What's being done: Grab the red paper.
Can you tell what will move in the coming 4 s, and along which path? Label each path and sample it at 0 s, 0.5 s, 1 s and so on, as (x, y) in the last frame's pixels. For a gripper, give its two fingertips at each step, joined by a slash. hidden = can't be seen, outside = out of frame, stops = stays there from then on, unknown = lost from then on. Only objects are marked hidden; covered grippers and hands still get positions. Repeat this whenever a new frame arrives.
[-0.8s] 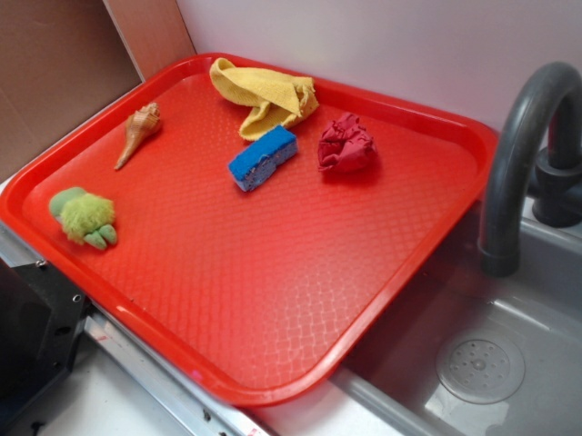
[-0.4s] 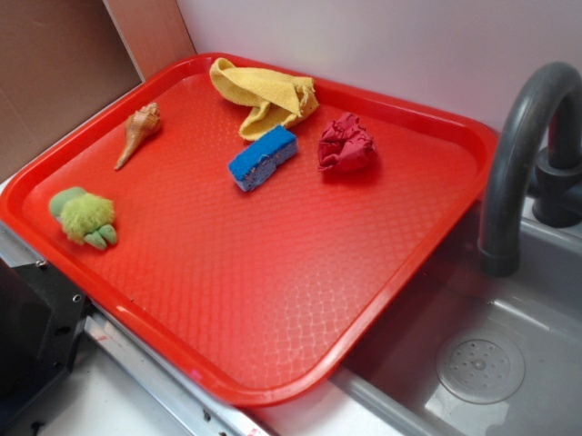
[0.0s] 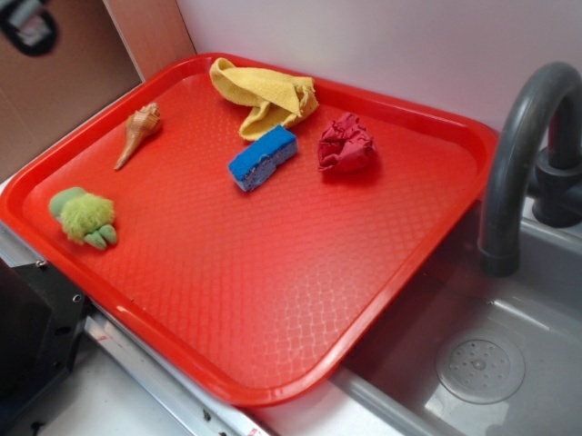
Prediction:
crumpled red paper: (346, 144) (346, 144) (346, 144) (346, 144) (355, 145) (360, 142) (348, 144) (260, 89) (206, 56)
robot's right gripper: (14, 15)/(45, 44) (173, 29)/(197, 72) (276, 79)/(295, 121) (333, 109)/(349, 149) (361, 145)/(370, 177) (366, 149)/(375, 175) (357, 152)/(368, 177) (302, 107)/(318, 125) (178, 46)/(205, 52)

